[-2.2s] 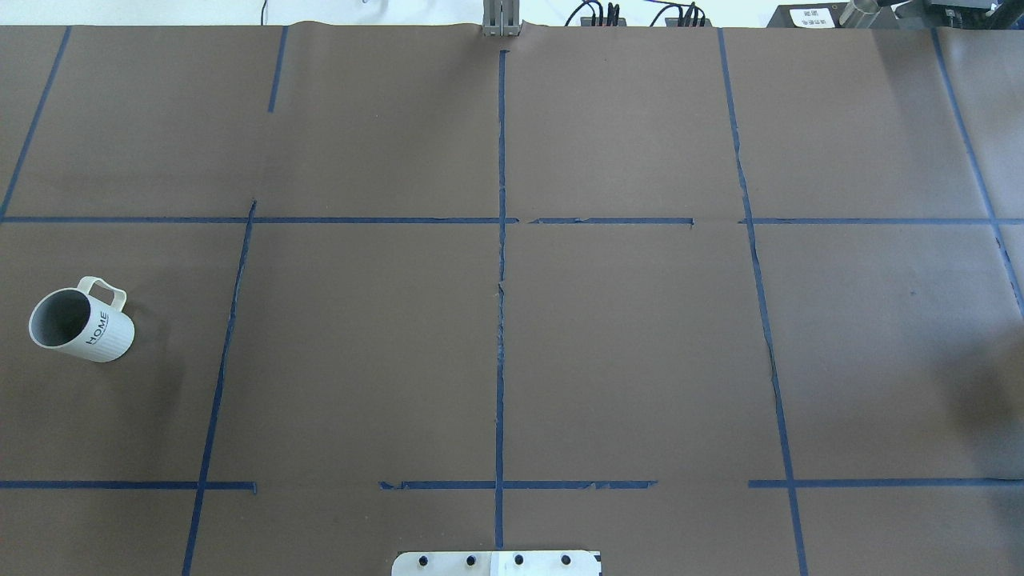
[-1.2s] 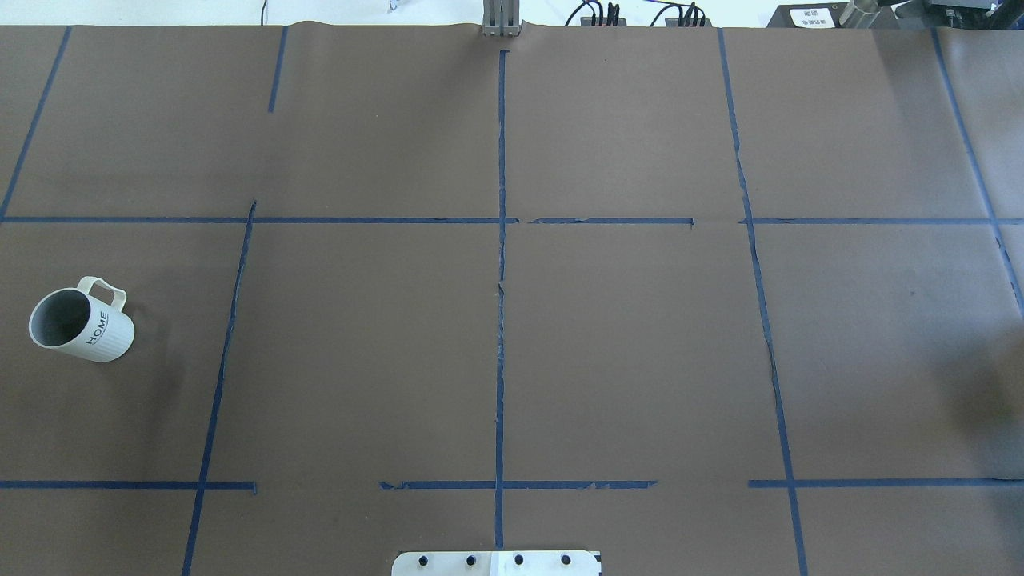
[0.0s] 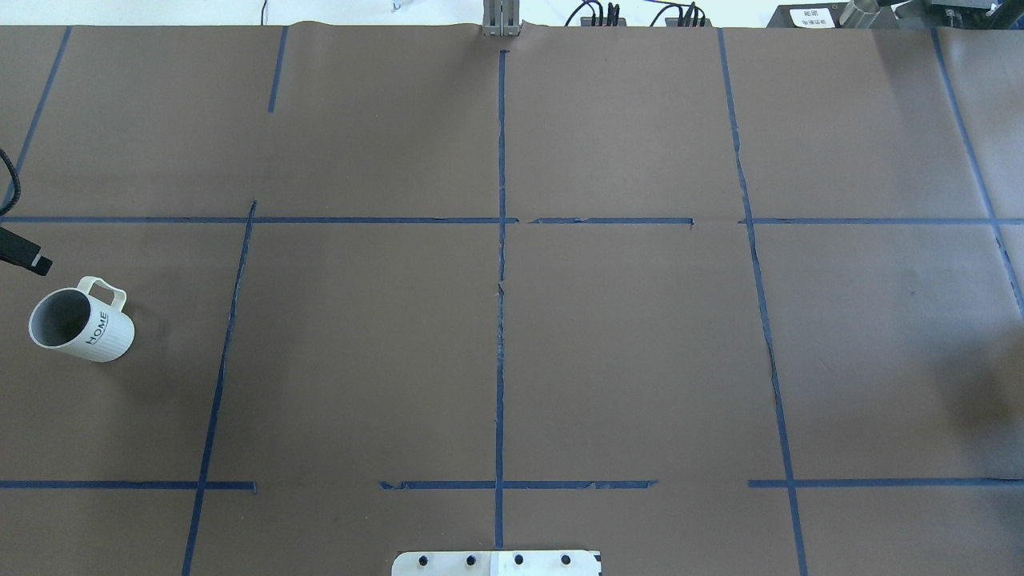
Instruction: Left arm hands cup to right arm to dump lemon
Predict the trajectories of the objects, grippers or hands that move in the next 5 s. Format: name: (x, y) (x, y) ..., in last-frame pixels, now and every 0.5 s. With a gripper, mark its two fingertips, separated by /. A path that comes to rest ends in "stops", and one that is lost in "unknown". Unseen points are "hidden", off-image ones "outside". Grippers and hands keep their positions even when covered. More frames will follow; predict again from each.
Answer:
white mug: (83, 322) (83, 322) (85, 320) (94, 314) (169, 263) (246, 214) (360, 215) (475, 216) (514, 217) (536, 220) (540, 223)
robot's left gripper: outside/(46, 269) (4, 295)/(57, 309) (36, 321)/(85, 333) (58, 312)/(65, 313) (100, 262)/(103, 262) (213, 229)/(217, 228) (366, 243)/(369, 241) (446, 234)/(449, 231) (496, 231)/(499, 229) (505, 239)/(507, 237) (509, 244)/(512, 241)
robot's right gripper: outside outside outside outside (873, 250)/(920, 233) (679, 228)/(737, 206) (572, 249)/(634, 222) (517, 253)/(581, 219) (508, 266)/(572, 229) stops

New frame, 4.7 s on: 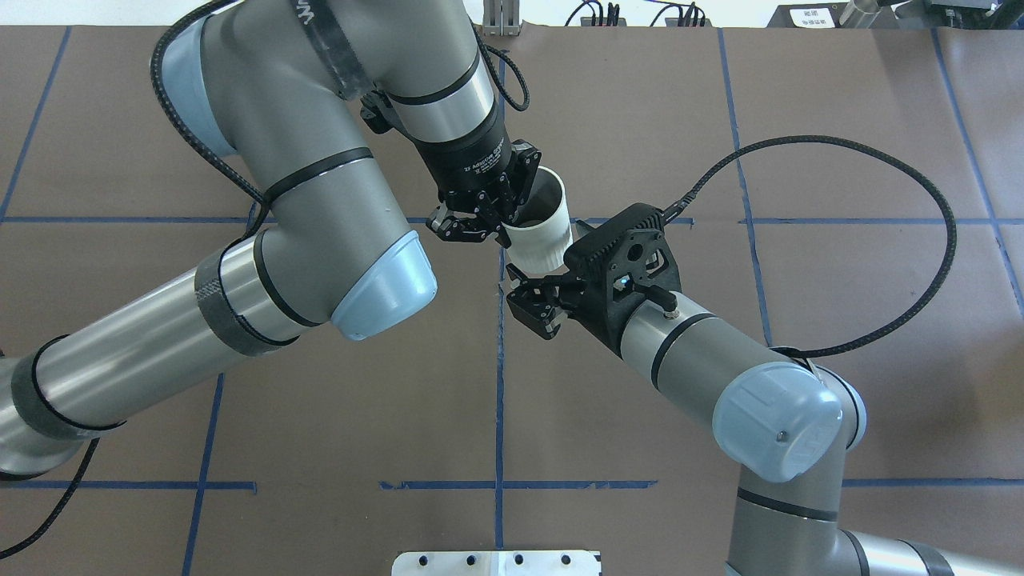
white mug: (538, 221) (541, 224) (544, 226) (548, 229) (551, 230) (553, 229) (606, 226) (772, 202) (938, 177) (1018, 182) hidden
robot's left gripper: (506, 241)/(509, 238) (510, 245)/(512, 242) (512, 248)/(515, 246) (517, 254)/(520, 251) (520, 263)/(526, 258) (492, 274)/(547, 225) (447, 213)/(509, 152) (416, 199)/(476, 138) (408, 200)/(467, 139) stops
robot's right gripper: (509, 269)/(572, 230) (510, 269)/(572, 230) (511, 269)/(573, 230) (512, 271)/(574, 232) (515, 268)/(570, 233) (522, 266)/(578, 232) (566, 273)/(621, 239) (690, 240)/(748, 221) (860, 204)/(915, 208) outside outside

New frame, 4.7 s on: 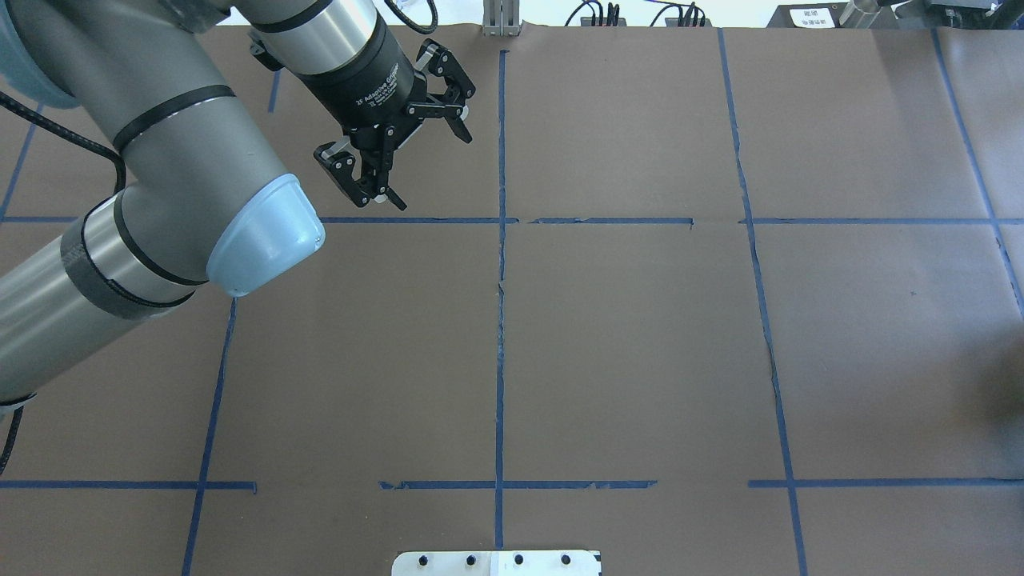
robot's left gripper: (403, 202)/(462, 141) (403, 202)/(463, 140) (401, 197)/(461, 135) (399, 193)/(459, 129) (394, 187)/(455, 123) (394, 187)/(454, 123) (390, 189)/(450, 125) (388, 189)/(448, 126) (387, 183)/(447, 118) (395, 175)/(456, 109) (414, 163)/(479, 101)
robot's right gripper: outside outside outside outside outside outside outside outside (1002, 45)/(963, 117) (785, 91)/(811, 125) (593, 177)/(653, 178)

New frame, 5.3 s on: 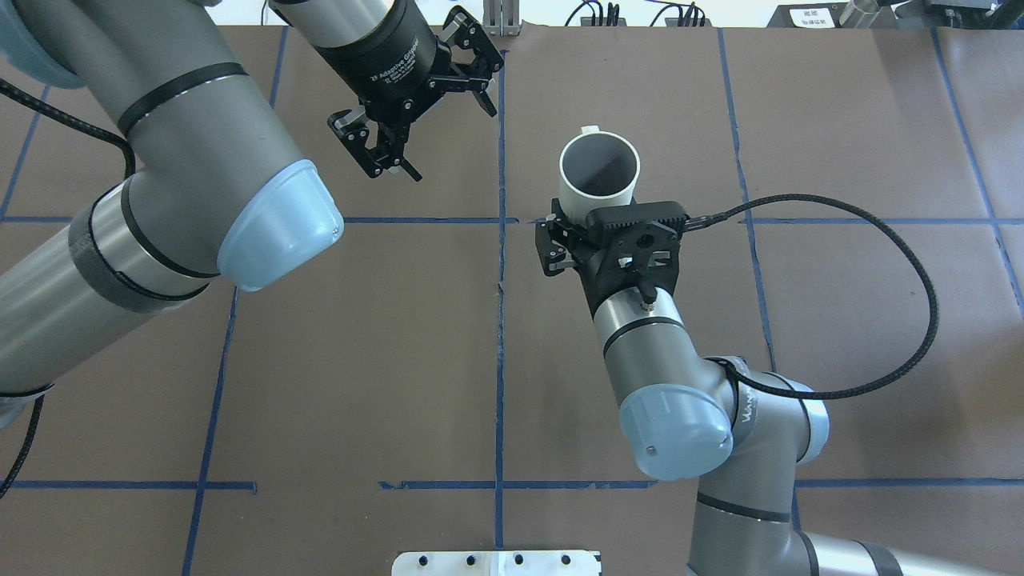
white mug: (598, 178) (567, 213) (557, 230) (555, 232) (552, 238) (550, 242) (550, 247) (547, 242) (445, 206) (284, 224) (131, 256)
robot's left gripper: (421, 173)/(488, 115) (445, 208)/(516, 160) (458, 236)/(531, 198) (479, 262)/(540, 234) (485, 261)/(541, 236) (495, 259)/(534, 242) (510, 253)/(513, 252) (501, 246)/(504, 245) (397, 214)/(400, 213) (227, 217)/(229, 216) (76, 241)/(78, 241)
robot's right gripper: (555, 206)/(619, 201) (534, 239)/(599, 225) (528, 252)/(594, 235) (527, 252)/(593, 235) (524, 256)/(590, 239) (521, 260)/(588, 243) (518, 279)/(591, 260) (517, 287)/(590, 267) (519, 274)/(592, 255) (583, 214)/(650, 197) (679, 168)/(744, 151)

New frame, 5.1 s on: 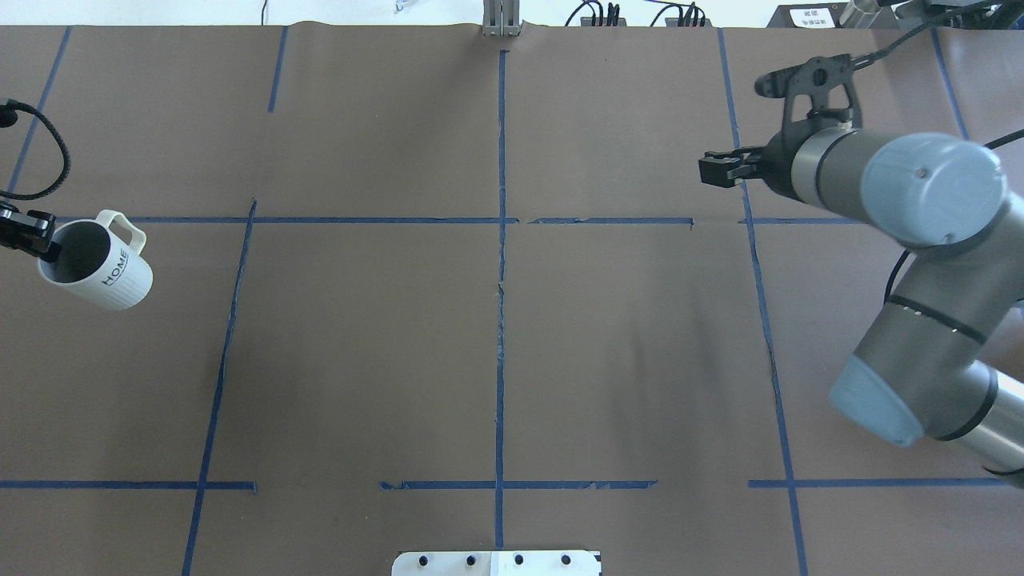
white mug: (98, 262) (93, 269) (88, 276) stops
robot's left gripper: (57, 251)/(59, 251) (31, 278)/(34, 278) (38, 277)/(40, 277) (36, 274)/(52, 274) outside/(23, 245) outside outside outside outside stops
robot's right gripper: (704, 163)/(769, 147) (814, 158)/(880, 143) (873, 179)/(941, 168) (879, 189)/(947, 181) (914, 205)/(985, 201) (1017, 246)/outside outside outside outside stops

